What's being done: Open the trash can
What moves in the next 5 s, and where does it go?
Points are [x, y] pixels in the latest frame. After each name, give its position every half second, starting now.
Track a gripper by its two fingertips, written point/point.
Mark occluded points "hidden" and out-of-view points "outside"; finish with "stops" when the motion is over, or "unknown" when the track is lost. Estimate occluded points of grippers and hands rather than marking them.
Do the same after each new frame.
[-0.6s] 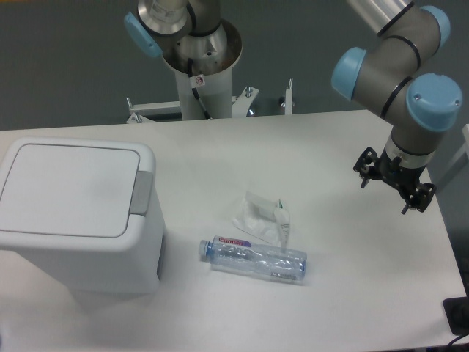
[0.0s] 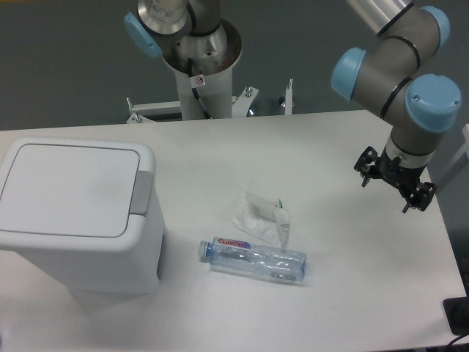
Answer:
white trash can lid: [70, 190] [70, 190] [70, 190] [70, 190] [70, 190] [70, 190] [70, 190] [70, 190] [40, 166] [18, 163] [13, 169]
gripper: [405, 207]/[367, 184] [404, 207]/[366, 186] [387, 210]/[343, 196] [333, 231]/[283, 221] [272, 240]/[219, 227] [211, 213]/[159, 195] [203, 210]/[151, 192] [202, 215]/[150, 198] [202, 214]/[150, 198] [202, 215]/[150, 199] [246, 224]/[190, 210]

